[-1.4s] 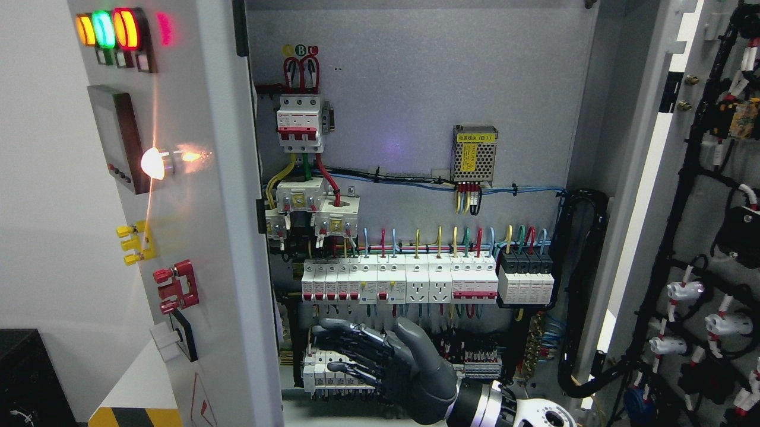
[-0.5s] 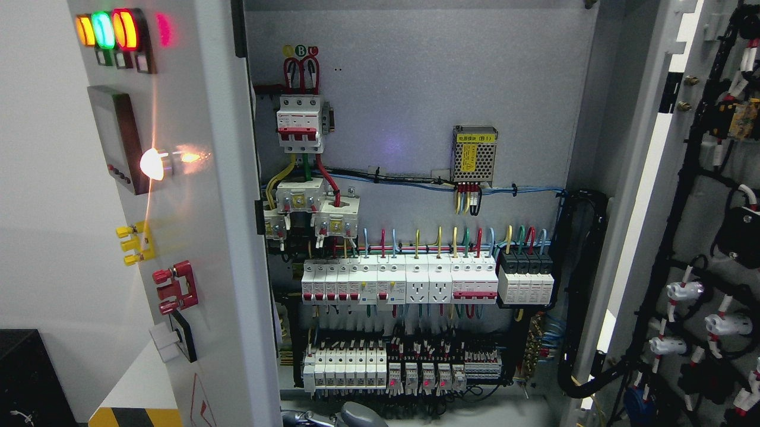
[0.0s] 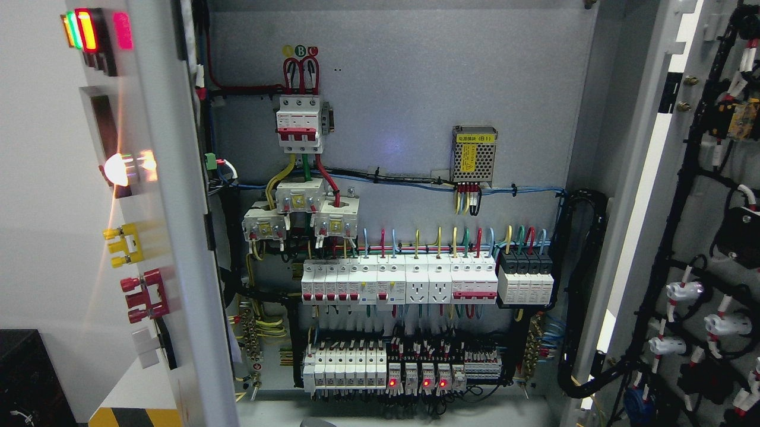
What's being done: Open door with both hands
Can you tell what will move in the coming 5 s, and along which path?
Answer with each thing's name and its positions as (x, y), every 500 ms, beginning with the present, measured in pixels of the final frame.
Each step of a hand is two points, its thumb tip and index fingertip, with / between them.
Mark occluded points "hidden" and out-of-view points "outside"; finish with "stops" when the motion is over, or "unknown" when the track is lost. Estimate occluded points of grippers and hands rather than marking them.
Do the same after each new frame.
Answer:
grey cabinet door with indicator lamps and meter: (152, 225) (129, 228) (106, 230) (86, 231) (74, 231) (66, 231) stops
right robot hand: (304, 422)/(233, 426) outside outside outside outside outside outside outside (297, 426)/(248, 421) (356, 426)/(314, 414) (422, 426)/(388, 413)

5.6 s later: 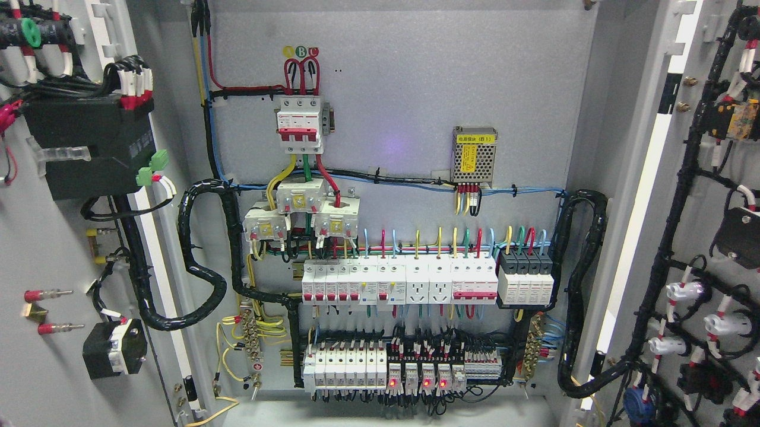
left robot hand: outside outside outside outside outside outside outside outside outside (150, 426)/(186, 413) (123, 426)/(159, 411)
right robot hand: outside outside outside outside (628, 396)/(625, 418) (651, 389)/(642, 401) (678, 381)/(668, 394) (683, 379)/(676, 391) (695, 376)/(685, 382) (716, 372)/(705, 384) (733, 374)/(721, 387)

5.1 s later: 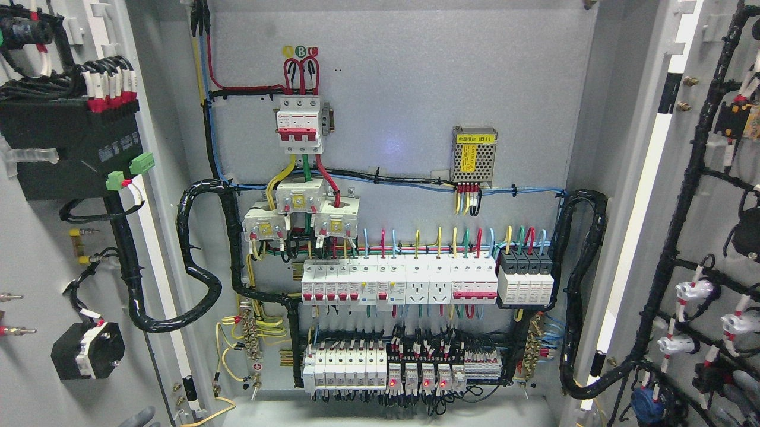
grey cabinet door with indicator lamps and meter: (51, 234) (45, 235) (40, 236) (34, 237) (31, 238) (29, 238) stops
left robot hand: (116, 426)/(152, 410) (77, 426)/(115, 406) (45, 417)/(77, 398) (17, 395)/(35, 388) (8, 397)/(22, 388) (0, 400)/(10, 388) outside outside outside (0, 403)/(4, 393) (0, 403)/(6, 392)
right robot hand: (736, 375)/(724, 388) (759, 387)/(747, 400) (759, 394)/(752, 407) outside outside outside outside outside outside outside outside

